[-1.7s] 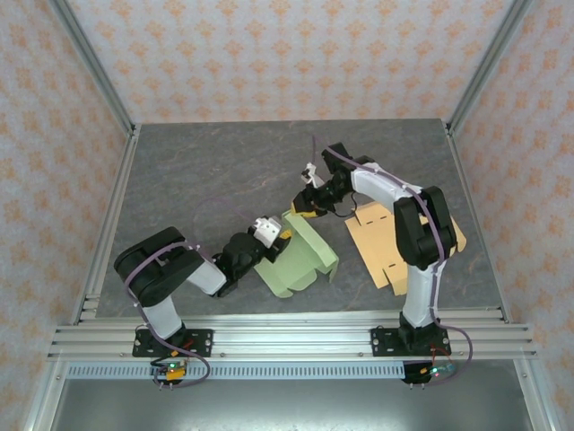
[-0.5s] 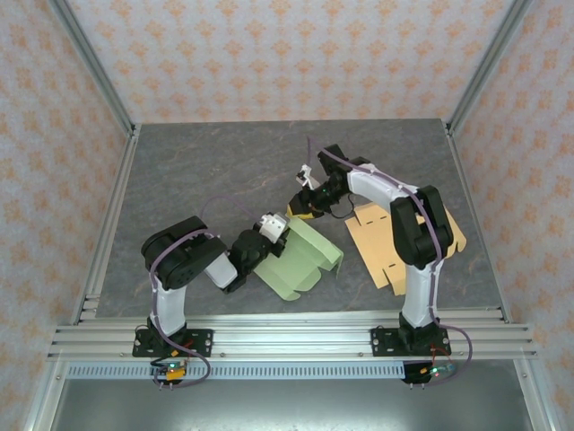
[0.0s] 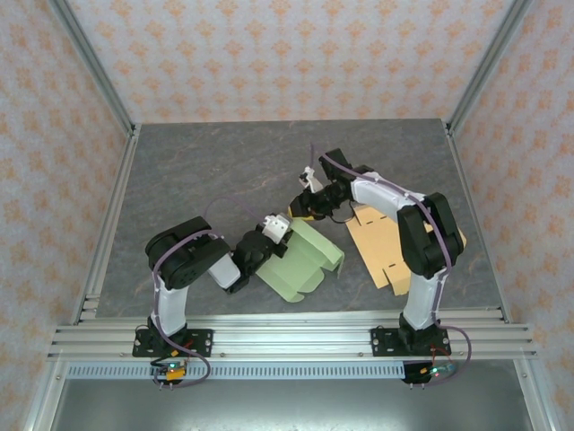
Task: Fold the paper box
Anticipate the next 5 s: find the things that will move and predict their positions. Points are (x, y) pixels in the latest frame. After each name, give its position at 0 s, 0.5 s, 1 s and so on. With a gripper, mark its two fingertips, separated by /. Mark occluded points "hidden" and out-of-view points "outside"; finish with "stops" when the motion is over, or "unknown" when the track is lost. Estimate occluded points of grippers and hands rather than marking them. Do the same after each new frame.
green paper box: (299, 259) (301, 257) (295, 251) (283, 242) (278, 239) (276, 237) (275, 234) (276, 233) (276, 232) (273, 233) (270, 234)
robot's left gripper: (287, 221)/(291, 223) (287, 222)/(289, 223) (278, 219)/(279, 219) (257, 213)/(258, 213) (259, 212)/(260, 212) (257, 212)/(259, 212) (249, 212)/(251, 212) (248, 217)/(249, 217) (248, 216)/(250, 215) (240, 218)/(241, 218) (237, 220)/(238, 220)
robot's right gripper: (290, 217)/(296, 218) (287, 217)/(293, 219) (290, 214)/(303, 216) (339, 210)/(355, 207) (318, 222)/(327, 211) (306, 221)/(311, 214) (292, 216)/(299, 210) (288, 204)/(297, 199) (297, 196)/(299, 196) (285, 206)/(299, 200) (282, 205)/(296, 198)

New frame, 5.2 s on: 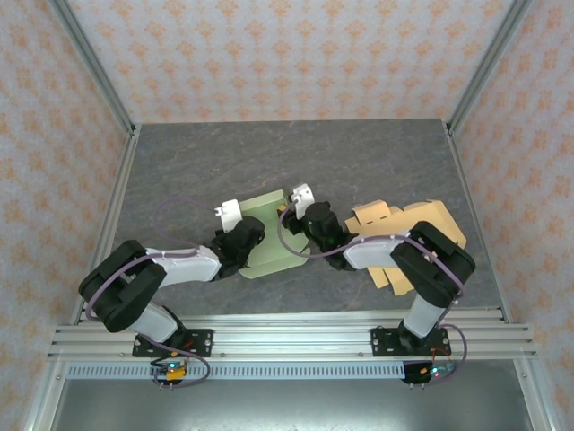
green paper box: (269, 234) (275, 234) (274, 234) (275, 235) (277, 237) (279, 240) (278, 240) (276, 241) (279, 222) (282, 203) (279, 196)
robot's left gripper: (237, 220)/(239, 219) (240, 217)/(242, 216) (241, 217)/(242, 217) (244, 217)/(246, 217) (251, 215)/(252, 215) (256, 213)/(258, 213) (258, 213)/(260, 213) (256, 214)/(257, 214) (252, 211)/(254, 211) (246, 200)/(247, 199) (246, 202)/(247, 201)
robot's right gripper: (281, 205)/(295, 198) (290, 204)/(293, 203) (284, 206)/(296, 200) (293, 205)/(304, 196) (296, 229)/(302, 212) (301, 225)/(310, 208) (298, 222)/(302, 213) (294, 219)/(299, 212) (302, 218)/(313, 206) (339, 192)/(353, 196) (300, 209)/(311, 217)

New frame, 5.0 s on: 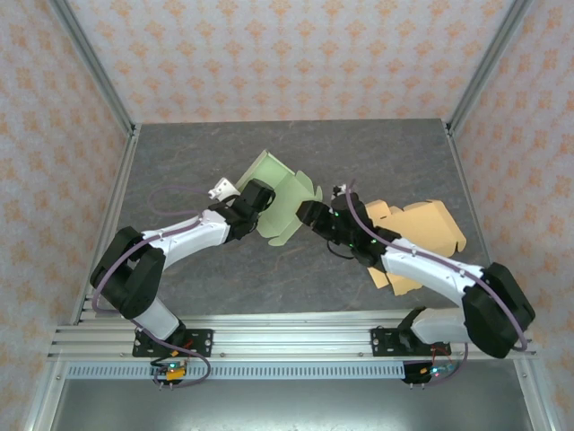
green paper box: (279, 196) (278, 193) (288, 193) (297, 206) (301, 207) (304, 208) (304, 208) (301, 205) (298, 202) (295, 200) (291, 199)
robot's left gripper: (246, 202)/(247, 201) (240, 213)/(252, 199) (218, 211)/(241, 191) (204, 216)/(234, 202) (226, 213)/(256, 209) (269, 185)/(295, 194) (262, 172)/(285, 169) (270, 185)/(291, 190) (262, 190)/(279, 194) (257, 184)/(273, 188) (268, 179)/(272, 180)
robot's right gripper: (299, 209)/(310, 216) (295, 207)/(296, 207) (310, 193)/(310, 193) (323, 197)/(325, 192) (305, 193)/(309, 178) (337, 197)/(362, 194) (335, 195)/(351, 200) (331, 201)/(340, 203) (327, 198)/(333, 199) (322, 193)/(328, 192) (311, 193)/(316, 192)

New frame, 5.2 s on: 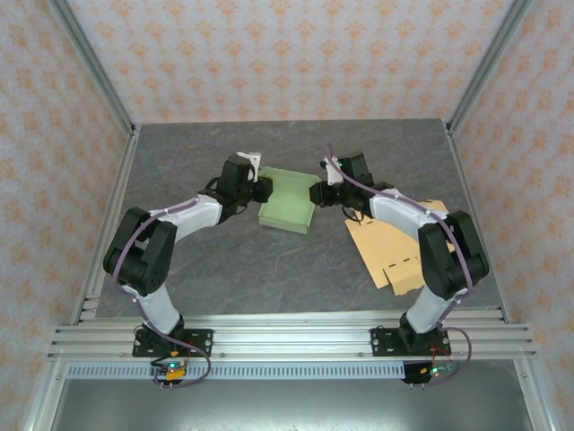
green paper box: (290, 199) (284, 207) (281, 213) (283, 215) (283, 215) (283, 218) (285, 221) (287, 220) stops
robot's left gripper: (266, 184)/(271, 184) (261, 201)/(266, 200) (255, 213)/(264, 212) (239, 216)/(258, 214) (206, 179)/(237, 170) (236, 200)/(260, 199) (243, 214)/(263, 215) (258, 214)/(265, 214) (253, 217)/(257, 215) stops
robot's right gripper: (310, 194)/(315, 193) (301, 201)/(307, 201) (300, 219)/(309, 218) (311, 226)/(324, 226) (327, 181)/(348, 187) (307, 191)/(326, 193) (310, 206)/(329, 207) (312, 201)/(327, 211) (307, 201)/(319, 213) (300, 194)/(311, 208) (299, 184)/(311, 197)

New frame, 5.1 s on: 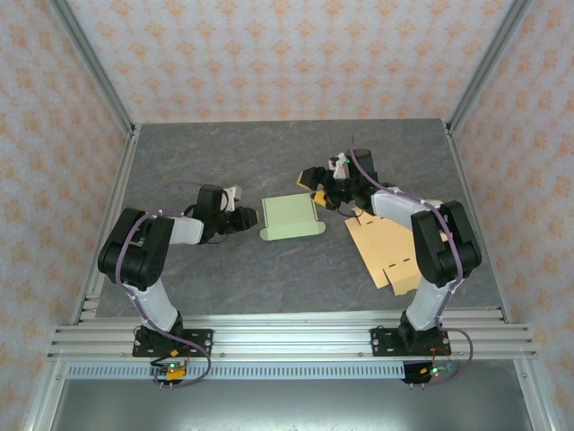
green paper box: (291, 217) (290, 217) (289, 217) (289, 217) (288, 214) (288, 211) (293, 209) stops
robot's left gripper: (252, 220)/(257, 218) (257, 210)/(265, 207) (266, 215)/(270, 213) (261, 214)/(264, 212) (261, 212)/(263, 211) (252, 211)/(263, 203) (258, 193)/(278, 209) (277, 213)/(287, 238) (274, 205)/(281, 222) stops
robot's right gripper: (298, 182)/(311, 196) (306, 196)/(321, 206) (309, 195)/(323, 206) (307, 199)/(319, 212) (297, 200)/(307, 214) (297, 199)/(301, 207) (303, 200)/(308, 211) (307, 200)/(311, 212) (307, 200)/(310, 213) (314, 194)/(321, 216) (335, 192)/(347, 208)

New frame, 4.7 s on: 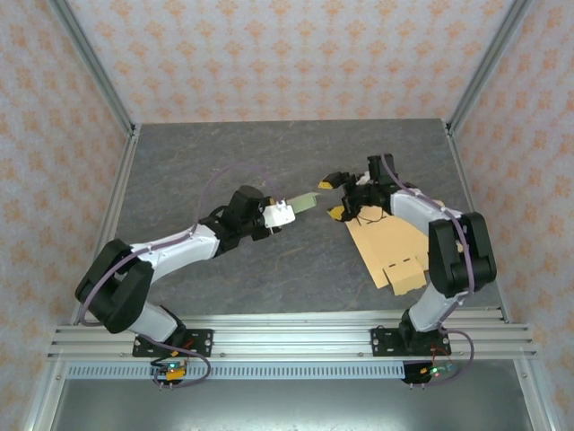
green paper box: (292, 206) (296, 213) (295, 216) (295, 215) (294, 216) (291, 215) (288, 215) (285, 215) stops
robot's left gripper: (274, 206)/(279, 220) (275, 210)/(280, 224) (276, 214)/(281, 226) (276, 214)/(281, 227) (274, 212)/(280, 226) (273, 211)/(279, 225) (275, 209)/(281, 223) (263, 188)/(281, 204) (241, 207)/(260, 214) (250, 200)/(261, 205) (254, 199)/(263, 203)
robot's right gripper: (320, 188)/(328, 210) (337, 199)/(353, 209) (321, 207)/(336, 200) (319, 201)/(324, 197) (317, 202)/(318, 201) (315, 202)/(316, 202) (314, 202)/(316, 201) (312, 202)/(314, 202) stops

